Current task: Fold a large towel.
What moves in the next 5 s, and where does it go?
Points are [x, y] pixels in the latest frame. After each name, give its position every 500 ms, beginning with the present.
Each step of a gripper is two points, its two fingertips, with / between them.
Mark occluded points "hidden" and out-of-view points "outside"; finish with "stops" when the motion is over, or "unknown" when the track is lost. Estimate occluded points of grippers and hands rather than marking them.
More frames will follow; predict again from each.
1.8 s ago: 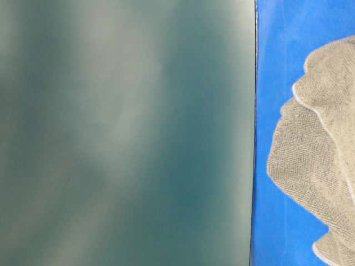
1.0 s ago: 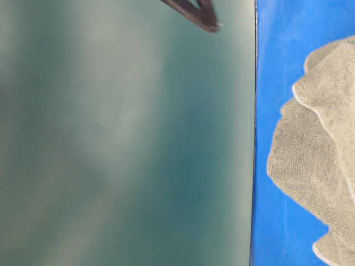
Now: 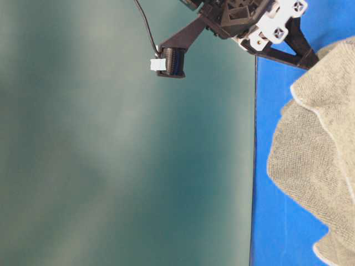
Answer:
large beige towel: [321, 149] [307, 138] [249, 133] [166, 143] [120, 135] [144, 130] [192, 132] [230, 131] [263, 131] [291, 135] [314, 137]
right gripper: [312, 69]/[320, 61] [233, 61]/[239, 55] [102, 25]/[107, 21] outside outside outside outside outside [112, 9]/[116, 5] outside outside
left gripper: outside outside [39, 259]/[45, 262] outside outside outside outside outside [123, 236]/[127, 239] outside outside

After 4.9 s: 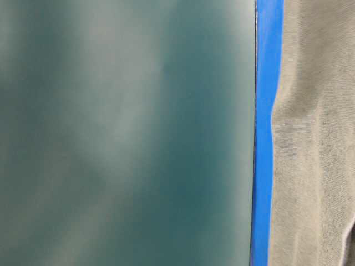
large beige towel: [314, 137] [316, 137] [318, 136] [320, 136] [320, 136] [313, 134] [289, 130] [260, 134] [225, 138] [198, 96] [187, 28]
right gripper: outside outside outside outside outside outside outside outside [141, 69]/[145, 65] [120, 94]/[124, 90] [118, 60]/[123, 58]

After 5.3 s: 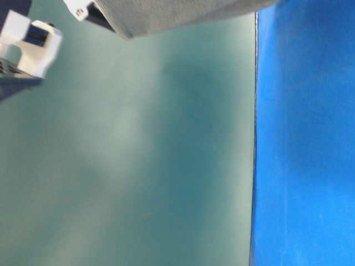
large beige towel: [169, 12] [313, 40] [303, 85] [299, 101] [309, 110] [311, 112] [311, 112] [311, 113] [311, 113] [307, 113] [294, 112]
right gripper: [126, 38]/[131, 36] [177, 117]/[181, 113] [198, 145]/[205, 141] [201, 148]/[207, 145] [193, 139]/[198, 134] [157, 90]/[163, 87] [166, 57]/[171, 54] [221, 62]/[226, 56] [266, 65]/[270, 59] [257, 64]/[261, 59] [227, 58]/[231, 53]
left gripper: outside [261, 0]/[280, 6] outside outside outside [153, 197]/[162, 207] [149, 176]/[154, 187] [207, 162]/[211, 170] [255, 151]/[257, 156] [248, 155]/[249, 159] [218, 159]/[220, 165]

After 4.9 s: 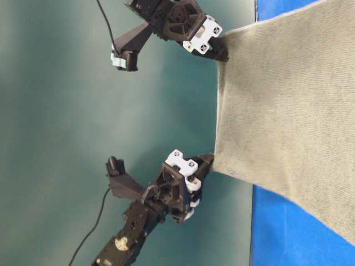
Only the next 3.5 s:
large beige towel: [293, 112] [299, 112] [309, 115] [324, 121] [333, 125] stops
right gripper: [225, 62]/[229, 57] [237, 41]/[243, 36] [265, 24]/[271, 19] [314, 13]/[321, 8] [344, 6]/[351, 2] outside outside outside
left gripper: [212, 154]/[214, 158] [245, 182]/[249, 195] [265, 198]/[270, 217] outside outside outside outside outside

